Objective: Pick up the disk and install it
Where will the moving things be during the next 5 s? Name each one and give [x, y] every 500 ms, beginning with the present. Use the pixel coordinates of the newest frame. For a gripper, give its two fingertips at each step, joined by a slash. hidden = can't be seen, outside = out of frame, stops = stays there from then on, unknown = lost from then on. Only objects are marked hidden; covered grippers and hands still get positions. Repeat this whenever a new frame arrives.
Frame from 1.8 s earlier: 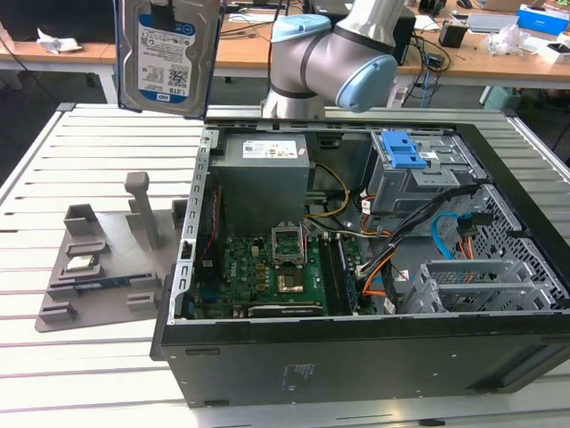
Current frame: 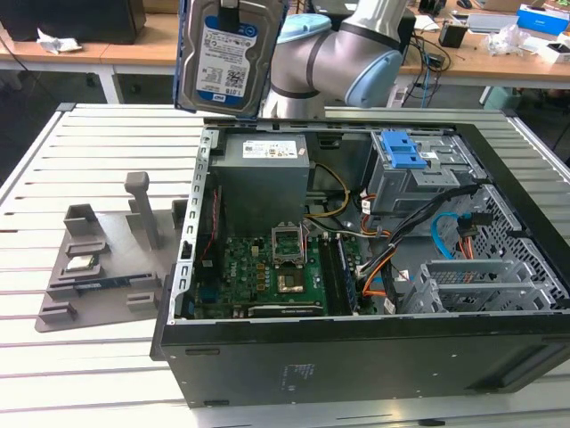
hard disk in blue caddy: [228, 50] [253, 50] [278, 51] [294, 51] [307, 51] [320, 52] [328, 52] [335, 52] [342, 52] [349, 53] [354, 56]
gripper: [231, 19]/[233, 28] [260, 20]/[263, 29] [286, 21]/[290, 29] [299, 21]/[304, 30] [311, 22]/[317, 30] [324, 22]/[330, 31] [337, 22]/[344, 31] [352, 23]/[360, 31] [356, 23]/[363, 32] [356, 23]/[364, 32] [359, 27]/[366, 37]

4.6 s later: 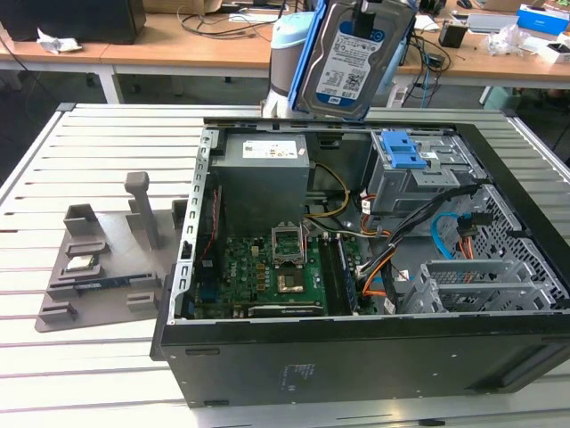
hard disk in blue caddy: [351, 53] [355, 56] [357, 61] [360, 66] [364, 71] [367, 77] [370, 83] [373, 89] [376, 95] [379, 101] [382, 107]
gripper: [356, 24]/[364, 33] [359, 28]/[367, 37] [362, 33]/[370, 43] [365, 39]/[374, 49] [368, 43]/[377, 54] [371, 48]/[380, 59] [375, 54]/[385, 66] [379, 62]/[390, 74] [382, 66]/[393, 80] [385, 72]/[396, 85] [389, 78]/[401, 92]

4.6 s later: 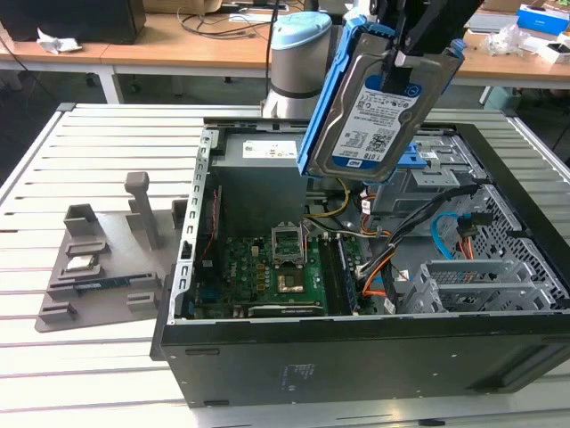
hard disk in blue caddy: [379, 102] [382, 108] [386, 116] [391, 127] [396, 137] [402, 147] [407, 157] [420, 157] [433, 157] [446, 157] [459, 157]
gripper: [386, 73]/[397, 87] [390, 79]/[401, 94] [393, 86]/[406, 101] [397, 91]/[410, 108] [403, 102]/[417, 120] [411, 116]/[426, 135] [416, 126]/[432, 147] [417, 127]/[430, 148] [418, 127]/[431, 148] [441, 127]/[456, 148] [469, 127]/[485, 148]

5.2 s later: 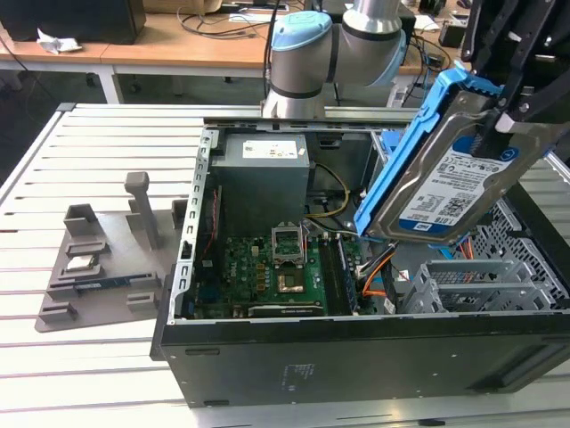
hard disk in blue caddy: [464, 157] [486, 157] [510, 157] [532, 158] [547, 160] [557, 165] [563, 173] [566, 179] [567, 184] stops
gripper: [477, 127]/[494, 148] [499, 128]/[518, 148] [521, 128]/[541, 148] [547, 128]/[568, 148] [568, 128]/outside outside outside outside outside outside outside

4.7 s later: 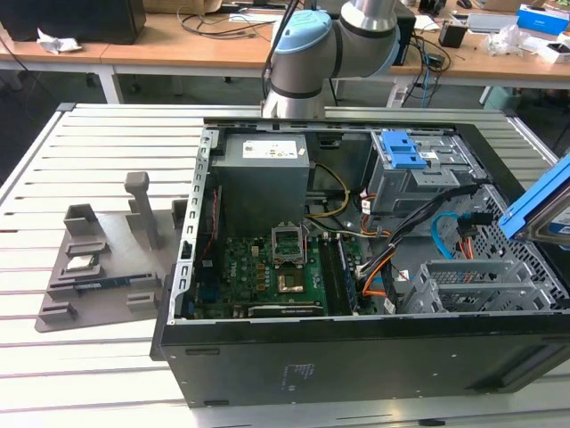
hard disk in blue caddy: [568, 190] [566, 186] [561, 179] [558, 177] [557, 177] [556, 177] [548, 183] [541, 189] [537, 193] [534, 197] [531, 200]
gripper: outside outside outside outside outside outside outside [568, 162]/outside [563, 172]/outside [549, 175]/[566, 196] [548, 179]/[566, 200]

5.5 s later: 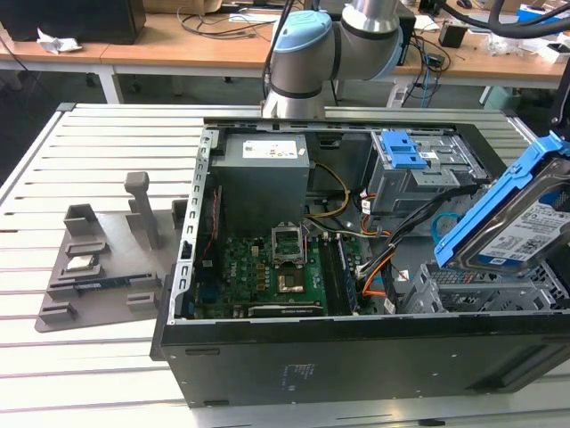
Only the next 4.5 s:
hard disk in blue caddy: [527, 204] [525, 208] [522, 212] [518, 218] [514, 224] [508, 231] [501, 240] [488, 259] [475, 277] [461, 296]
gripper: [553, 181]/outside [552, 183]/[568, 204] [549, 187]/[566, 208] [545, 192]/[562, 213] [540, 198]/[556, 219] [534, 206]/[550, 227] [528, 211]/[543, 233] [515, 212]/[530, 233] [511, 212]/[524, 234] [510, 211]/[525, 235]

